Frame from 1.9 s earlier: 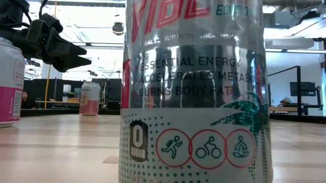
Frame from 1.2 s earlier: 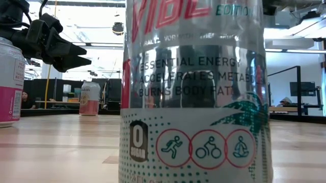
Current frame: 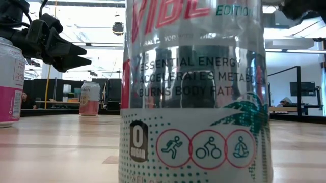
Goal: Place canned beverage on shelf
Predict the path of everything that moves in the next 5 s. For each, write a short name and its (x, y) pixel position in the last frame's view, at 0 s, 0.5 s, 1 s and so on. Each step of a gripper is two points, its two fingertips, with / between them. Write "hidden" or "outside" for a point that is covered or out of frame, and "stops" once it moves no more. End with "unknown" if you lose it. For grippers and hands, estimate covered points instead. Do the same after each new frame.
robot's right gripper: outside outside outside (315, 65)/outside (229, 62)/(239, 67) (209, 74)/(218, 76) (209, 81)/(217, 82) (209, 82)/(217, 82) (206, 71)/(215, 72) (214, 39)/(222, 42) (236, 66)/(244, 68)

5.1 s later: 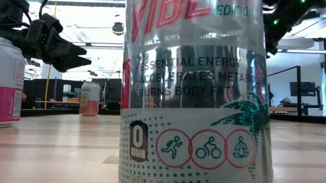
robot's right gripper: (234, 68)/(241, 69) (228, 85)/(228, 85) (217, 94)/(217, 93) (210, 92)/(210, 92) (205, 86)/(205, 86) (198, 82)/(198, 82) (198, 78)/(198, 78) (198, 79)/(198, 79) (198, 80)/(198, 80) (196, 78)/(196, 78) (193, 78)/(193, 78)

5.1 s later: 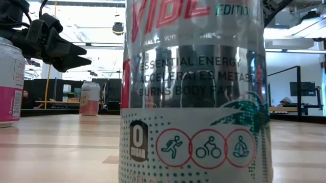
robot's right gripper: (193, 76)/(193, 76) (194, 75)/(194, 75) (192, 76)/(192, 76) (193, 75)/(193, 75) (191, 69)/(191, 69) (188, 83)/(188, 83) (184, 78)/(184, 78) (190, 83)/(190, 83) (188, 83)/(189, 83) (199, 58)/(199, 58) outside

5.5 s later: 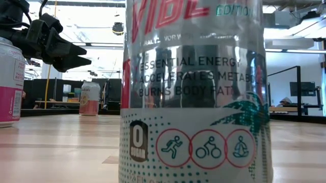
robot's right gripper: outside outside outside/(158, 9) outside/(159, 16) (160, 0)/(156, 18) outside/(154, 5) (155, 8)/(161, 19) (152, 43)/(160, 48) (154, 73)/(161, 75) (155, 74)/(160, 76) (158, 76)/(161, 77)

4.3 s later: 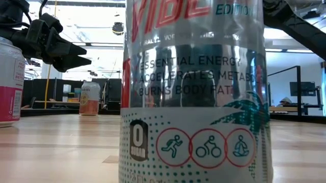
slim white and blue can: hidden hidden hidden hidden hidden hidden hidden hidden hidden (263, 76) (262, 82)
silver Vibe can with palm tree: (195, 90) (195, 90) (195, 90) (192, 90) (188, 90) stops
robot's right gripper: (153, 73)/(160, 76) (154, 74)/(158, 75) (157, 77)/(161, 79) (158, 79)/(161, 80) (154, 77)/(157, 77) (144, 65)/(148, 67) (133, 34)/(135, 41) (167, 5)/(164, 18) (227, 25)/(228, 30) (252, 56)/(263, 56) (248, 66)/(260, 64)

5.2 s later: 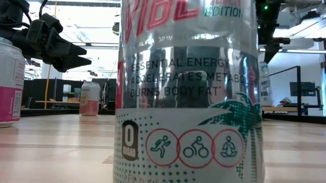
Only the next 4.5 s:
robot's right gripper: (252, 67)/(265, 65) (252, 69)/(265, 68) (252, 69)/(265, 68) (251, 70)/(267, 68) (247, 63)/(263, 62) (210, 13)/(218, 27) outside/(178, 14) (157, 10)/(161, 28) outside outside

